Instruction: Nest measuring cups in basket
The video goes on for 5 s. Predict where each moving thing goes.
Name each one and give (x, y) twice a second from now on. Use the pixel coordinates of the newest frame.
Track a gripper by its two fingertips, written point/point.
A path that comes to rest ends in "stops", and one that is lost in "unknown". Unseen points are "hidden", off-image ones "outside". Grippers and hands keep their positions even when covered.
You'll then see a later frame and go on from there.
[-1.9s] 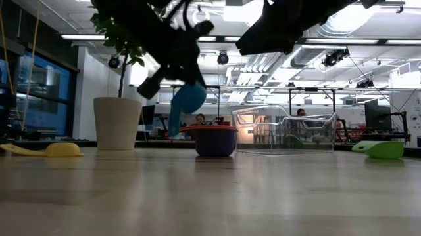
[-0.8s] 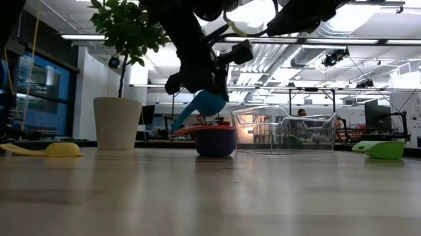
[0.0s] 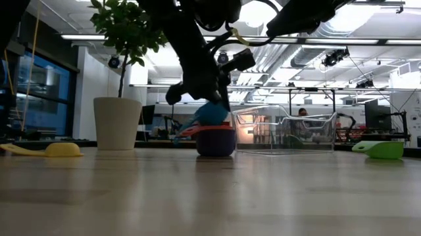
teal measuring cup: (207, 117) (210, 129) (210, 133) stops
robot's left gripper: (230, 110)/(228, 111) (232, 109)/(223, 113) (208, 98)/(201, 103) (180, 130)/(180, 130) (178, 136)/(178, 136) (180, 135)/(180, 135) (182, 134)/(182, 134) (182, 136)/(182, 136) (176, 136)/(176, 136) (180, 137)/(180, 137) (186, 135)/(186, 135)
robot's right gripper: (268, 29)/(267, 35) (266, 32)/(266, 37) (265, 30)/(266, 36) (266, 31)/(266, 37) (265, 30)/(266, 37) (265, 31)/(266, 37) (258, 55)/(261, 58) (263, 95)/(263, 96) (243, 134)/(243, 134) (224, 132)/(224, 132) (213, 132)/(213, 132)

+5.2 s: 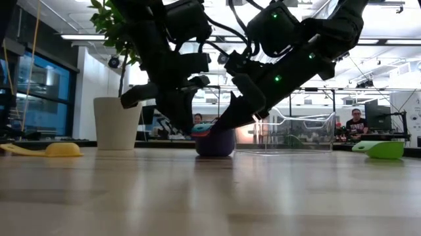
robot's left gripper: (191, 133)/(191, 133) (187, 116)/(187, 116) (175, 65)/(175, 65) (160, 48)/(160, 48) (158, 53)/(158, 53) (158, 53)/(158, 53) (158, 53)/(158, 53) (158, 53)/(158, 53) (163, 52)/(162, 52) (163, 53)/(162, 53) (163, 56)/(162, 55)
robot's right gripper: (213, 131)/(213, 131) (222, 138)/(222, 138) (240, 131)/(240, 131) (253, 116)/(253, 116) (258, 117)/(258, 117) (266, 103)/(266, 103) (278, 109)/(278, 109) (296, 75)/(296, 75) (284, 48)/(284, 48) (284, 51)/(284, 51) (284, 52)/(284, 53)

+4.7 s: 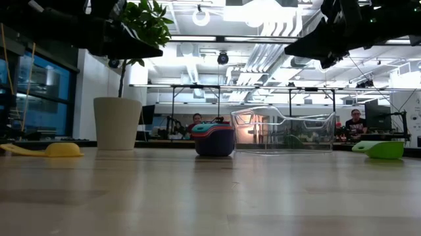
green measuring cup: (382, 149) (382, 149) (382, 149) (382, 149) (382, 149) (382, 149) (377, 144) (353, 122) (270, 100) (221, 100) (214, 108)
robot's left gripper: (163, 54)/(162, 53) (163, 57)/(161, 56) (163, 57)/(161, 56) (161, 66)/(158, 64) (161, 66)/(158, 64) (161, 66)/(157, 65) (160, 67)/(157, 66) (161, 66)/(157, 65) (162, 64)/(158, 62) (158, 44)/(153, 39) (151, 28)/(144, 20)
robot's right gripper: (284, 51)/(284, 51) (284, 52)/(284, 54) (284, 50)/(285, 58) (284, 51)/(285, 58) (319, 86)/(325, 89) (405, 140)/(403, 133) (397, 156)/(395, 147) (368, 137)/(368, 137) (272, 88)/(272, 88) (227, 100)/(227, 100) (225, 114)/(224, 114)

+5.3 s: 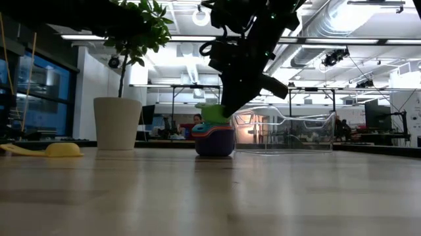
green measuring cup: (214, 113) (212, 121) (210, 129) stops
robot's left gripper: (151, 28)/(144, 20) (151, 28)/(144, 20) (153, 59)/(147, 55) (179, 120)/(179, 120) (187, 135)/(187, 135) (181, 132)/(181, 132) (119, 69)/(119, 69) outside outside outside (6, 118)/(5, 118)
robot's right gripper: (226, 116)/(223, 114) (231, 116)/(220, 108) (292, 109)/(291, 109) (269, 108)/(269, 108) (266, 110)/(266, 110) (265, 110)/(265, 110) (263, 110)/(263, 110) (263, 110)/(263, 110) (264, 112)/(264, 112) (264, 112)/(264, 112) (262, 109)/(262, 109)

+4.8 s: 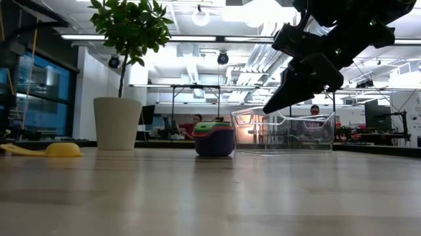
dark blue measuring cup: hidden (170, 77) (184, 70) (198, 61) (202, 61) (212, 65) (208, 41) (199, 22) (195, 20) (187, 25) (187, 30)
robot's left gripper: outside (144, 82)/(144, 83) (200, 62)/(200, 62) (196, 60)/(197, 60) (197, 62)/(197, 62) (186, 52)/(186, 57) (185, 40)/(191, 31) (191, 23)/(191, 3) (188, 28)/(189, 10) (190, 23)/(190, 9) (186, 9)/(186, 8)
robot's right gripper: (264, 112)/(264, 112) (250, 93)/(250, 93) (235, 61)/(235, 64) (222, 24)/(226, 37) (220, 34)/(220, 35) (228, 49)/(228, 49) (239, 7)/(239, 7) outside (200, 4)/(200, 4) (193, 14)/(193, 14) (204, 39)/(213, 37)

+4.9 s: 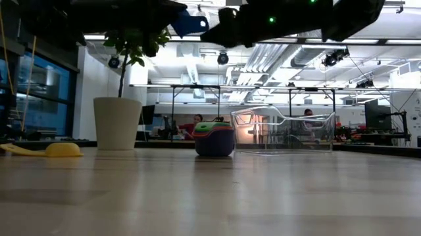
dark blue measuring cup: (186, 24) (191, 54) (207, 75) (209, 106) (209, 115) (207, 127) stops
robot's left gripper: (187, 9)/(187, 9) (194, 39)/(194, 38) (218, 68)/(219, 68) (223, 100)/(223, 100) (223, 109)/(224, 109) (217, 112)/(222, 110) (186, 109)/(189, 108) (152, 114)/(152, 114) (159, 111)/(159, 111) (166, 104)/(166, 104) (154, 111)/(154, 111)
robot's right gripper: (202, 36)/(208, 36) (233, 46)/(240, 45) (254, 50)/(260, 54) (260, 50)/(263, 56) (259, 49)/(263, 56) (259, 49)/(263, 56) (260, 50)/(264, 57) (259, 49)/(263, 56) (257, 49)/(261, 55) stops

